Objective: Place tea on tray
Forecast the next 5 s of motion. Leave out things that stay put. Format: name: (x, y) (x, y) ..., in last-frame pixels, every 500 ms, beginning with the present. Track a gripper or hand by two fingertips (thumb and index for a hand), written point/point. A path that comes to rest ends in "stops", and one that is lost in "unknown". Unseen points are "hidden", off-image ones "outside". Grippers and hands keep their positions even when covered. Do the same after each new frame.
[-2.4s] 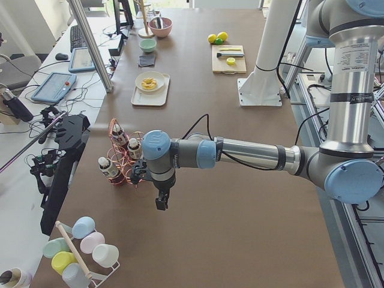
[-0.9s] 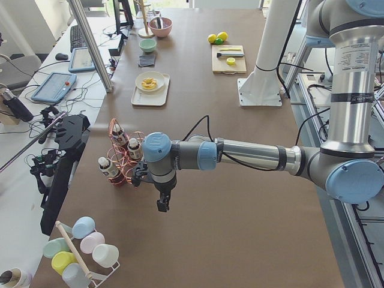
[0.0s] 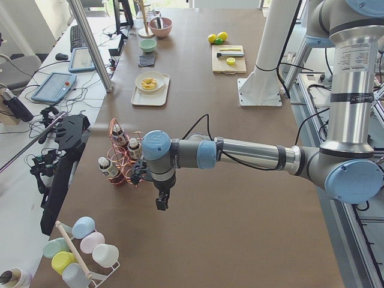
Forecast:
robot's left gripper: (166, 207)/(172, 186) (166, 208)/(172, 187) (166, 207)/(172, 187) (162, 188)/(170, 168) (152, 164)/(161, 146) (150, 163)/(158, 144) (151, 154)/(158, 134) (155, 144)/(162, 125) (159, 135)/(163, 117) (156, 130)/(160, 115) (149, 136)/(155, 122)

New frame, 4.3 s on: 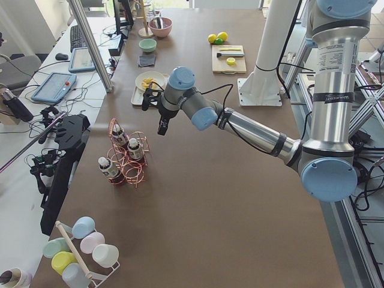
tea bottle with white cap: (136, 152) (136, 152) (136, 152) (136, 152) (136, 152) (136, 152) (136, 152) (136, 152) (135, 148) (133, 144) (132, 140)
tea bottle with white cap: (111, 170) (111, 170) (111, 170) (111, 170) (111, 170) (111, 170) (111, 170) (111, 170) (114, 170) (117, 170) (120, 169)
hand on the left: outside outside outside (53, 44)/(49, 52) (59, 48)/(59, 55) (62, 51)/(64, 56) (64, 53)/(67, 57) stops
robot's left gripper: (159, 130)/(162, 114) (151, 132)/(157, 118) (145, 139)/(151, 125) (137, 143)/(143, 129) (135, 147)/(140, 133) (134, 148)/(139, 135) (131, 147)/(136, 136) (130, 147)/(134, 137) (131, 144)/(133, 139) (127, 138)/(129, 132) (123, 131)/(125, 125)

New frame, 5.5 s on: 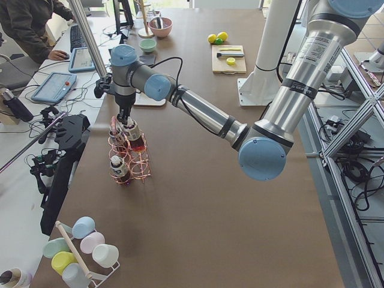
tea bottle with white cap: (134, 135) (144, 111) (157, 91) (175, 76) (187, 74) (195, 75) (196, 77) (197, 78) stops
robot's left gripper: (128, 119)/(130, 113) (134, 96)/(136, 91) (152, 75)/(153, 71) (170, 62)/(170, 58) (185, 60)/(185, 57) (193, 63)/(193, 60) (196, 65)/(196, 62) (196, 68)/(196, 65) (195, 68)/(195, 62) (192, 63)/(193, 54) (177, 67)/(179, 57)

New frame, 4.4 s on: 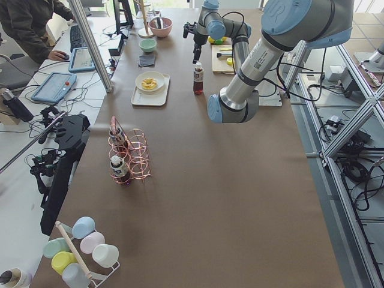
robot's left gripper: (194, 64)/(195, 55) (182, 66)/(183, 56) (161, 76)/(165, 66) (152, 97)/(157, 85) (155, 129)/(159, 114) (153, 165)/(160, 147) (156, 177)/(162, 158) (155, 178)/(162, 159) (156, 179)/(162, 160) (156, 181)/(163, 162) (157, 182)/(163, 163)
robot's right gripper: (187, 2)/outside outside (177, 6)/(178, 2) (176, 15)/(178, 11) (182, 32)/(184, 27) (187, 41)/(189, 37) (188, 49)/(190, 43) (190, 59)/(193, 52) (195, 68)/(197, 60) (196, 70)/(197, 61) (197, 70)/(198, 63)

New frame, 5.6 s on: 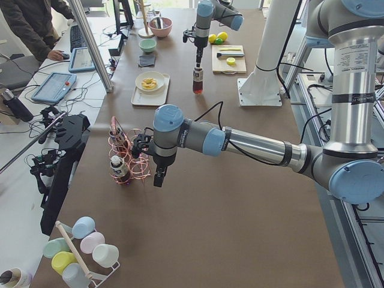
tea bottle with white cap: (198, 79) (187, 76) (177, 74) (168, 73) (161, 77) (154, 80) (151, 84) (148, 85) stops
robot's left gripper: (159, 185)/(165, 165) (160, 186)/(166, 167) (161, 187)/(166, 167) (158, 187)/(164, 167) (157, 186)/(163, 166) (157, 186)/(163, 167) (159, 189)/(165, 169) (158, 192)/(164, 172) stops
robot's right gripper: (197, 67)/(197, 64) (194, 59)/(194, 57) (178, 56)/(179, 53) (158, 61)/(160, 58) (152, 65)/(153, 61) (151, 68)/(152, 65) (146, 73)/(147, 69) (143, 74)/(144, 71) (143, 75)/(145, 72) (144, 77)/(146, 72) (142, 75)/(146, 66)

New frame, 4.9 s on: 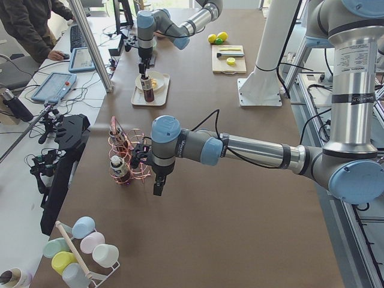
robot's left gripper: (160, 194)/(165, 174) (161, 195)/(166, 175) (161, 196)/(166, 175) (163, 196)/(167, 176) (164, 198)/(168, 177) stops
robot's right gripper: (142, 76)/(146, 67) (147, 62)/(151, 53) (157, 50)/(159, 42) (163, 33)/(164, 24) (174, 17)/(172, 9) (185, 10)/(183, 4) (189, 9)/(188, 4) (190, 3)/outside stops

